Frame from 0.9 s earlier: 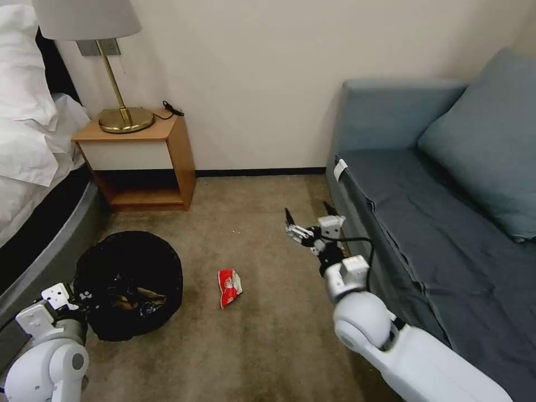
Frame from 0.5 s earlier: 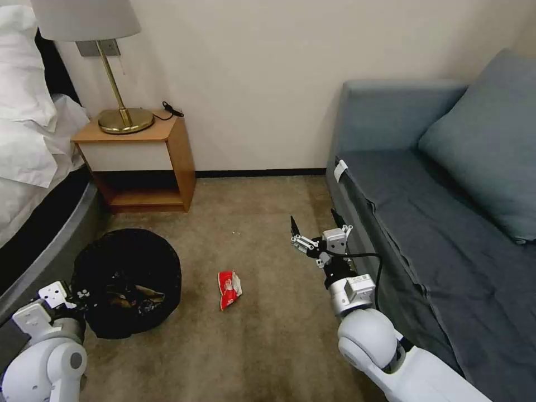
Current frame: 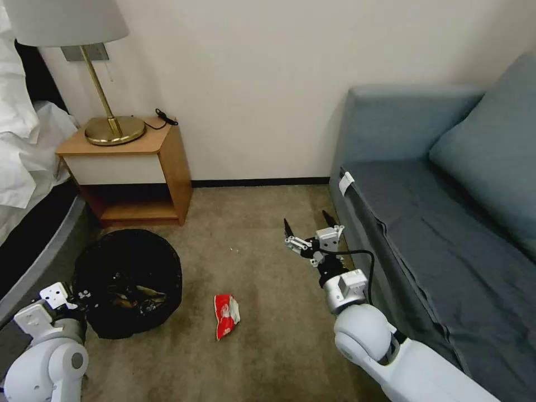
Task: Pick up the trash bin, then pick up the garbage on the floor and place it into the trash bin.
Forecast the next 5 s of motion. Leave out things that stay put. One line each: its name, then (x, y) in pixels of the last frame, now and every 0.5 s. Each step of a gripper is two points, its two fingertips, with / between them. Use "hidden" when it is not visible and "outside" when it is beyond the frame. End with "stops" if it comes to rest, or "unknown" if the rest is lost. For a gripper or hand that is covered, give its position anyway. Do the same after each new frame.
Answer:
trash bin with black liner: (127, 284) (126, 287) (124, 287) (123, 287) (122, 287) (122, 287) (123, 287) (124, 287) (130, 285) (135, 283) (140, 281)
red and white snack wrapper: (226, 316) (227, 317) (227, 317) (227, 317) (227, 317) (227, 317) (229, 317) (230, 316) (223, 254) (213, 212) (190, 253)
robot's left gripper: (83, 291)/(84, 290) (80, 292)/(81, 291) (78, 296)/(79, 296) (76, 294)/(77, 294) (75, 294)/(76, 294) (74, 294)/(76, 293) (75, 294)/(76, 293) (77, 294)/(78, 293) (80, 291)/(81, 290) (91, 286)/(92, 286) (99, 283)/(100, 282)
robot's right gripper: (323, 212)/(286, 221) (268, 244)/(238, 253) (242, 289)/(215, 306) (241, 306)/(216, 325) (245, 303)/(222, 321) (243, 302)/(226, 315) (237, 307)/(232, 311) (234, 307)/(233, 307) (254, 256)/(254, 256) (200, 200)/(200, 200) (158, 263)/(158, 264)

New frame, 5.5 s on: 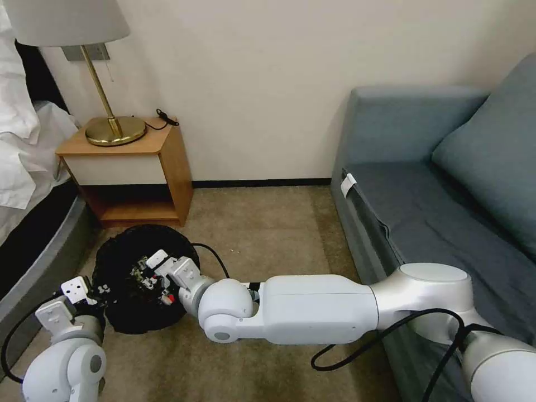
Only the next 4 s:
trash bin with black liner: (146, 280) (159, 292) (172, 304) stops
red and white snack wrapper: (168, 294) (179, 300) (190, 306) stops
robot's left gripper: (102, 283)/(103, 283) (121, 293)/(122, 292) (132, 313)/(133, 312) (131, 315)/(133, 313) (109, 304)/(130, 291) (90, 260)/(130, 250) (102, 248)/(145, 243) (116, 250)/(159, 248) (121, 251)/(164, 249)
robot's right gripper: (154, 262)/(142, 272) (169, 208)/(134, 228) (202, 196)/(163, 217) (215, 196)/(177, 215) (221, 197)/(183, 215) (258, 169)/(220, 181) (388, 167)/(343, 173) (407, 210)/(358, 207) (396, 222)/(349, 217)

